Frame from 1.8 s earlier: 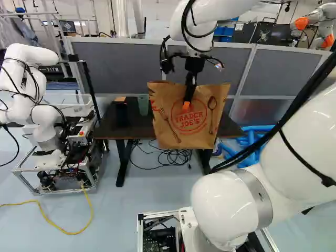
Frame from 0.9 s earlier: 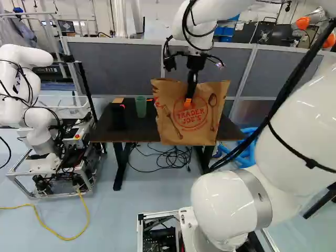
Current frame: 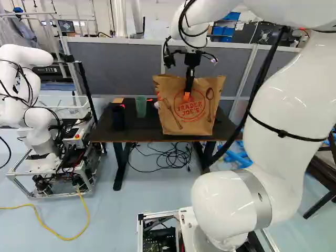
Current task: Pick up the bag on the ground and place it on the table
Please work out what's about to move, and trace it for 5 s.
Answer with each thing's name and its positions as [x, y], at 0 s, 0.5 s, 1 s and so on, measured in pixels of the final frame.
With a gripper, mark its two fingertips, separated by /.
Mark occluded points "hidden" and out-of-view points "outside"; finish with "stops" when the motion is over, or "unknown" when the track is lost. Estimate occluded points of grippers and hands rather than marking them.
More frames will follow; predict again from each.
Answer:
brown Trader Joe's paper bag: [188, 104] [187, 101] [185, 103] [179, 107] [179, 108] stops
robot's right gripper: [185, 99]/[185, 99] [184, 96]/[184, 95] [182, 98]/[182, 97] [177, 101]/[177, 101] [176, 104]/[176, 103] [177, 105]/[176, 100] [178, 104]/[176, 95] [178, 99]/[176, 89] [179, 94]/[177, 85] [180, 89]/[178, 80] [183, 84]/[181, 76]

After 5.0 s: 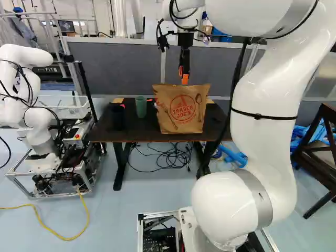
brown Trader Joe's paper bag: [181, 109] [181, 109] [181, 106] [182, 102] [181, 99] [181, 96] stops
robot's right gripper: [183, 84]/[181, 76] [184, 83]/[181, 75] [184, 83]/[181, 75] [184, 83]/[181, 75] [184, 83]/[181, 75] [184, 83]/[181, 75] [184, 83]/[181, 76] [183, 85]/[181, 77] [181, 89]/[181, 79] [178, 93]/[182, 82] [175, 99]/[183, 85]

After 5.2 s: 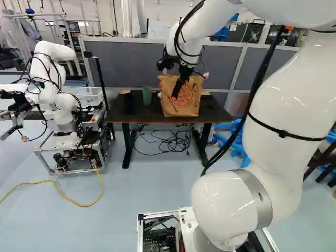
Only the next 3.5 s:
robot's right gripper: [174, 101]/[183, 87] [171, 105]/[185, 92] [171, 108]/[188, 98] [171, 110]/[191, 103] [172, 111]/[194, 107] [173, 112]/[195, 110] stops

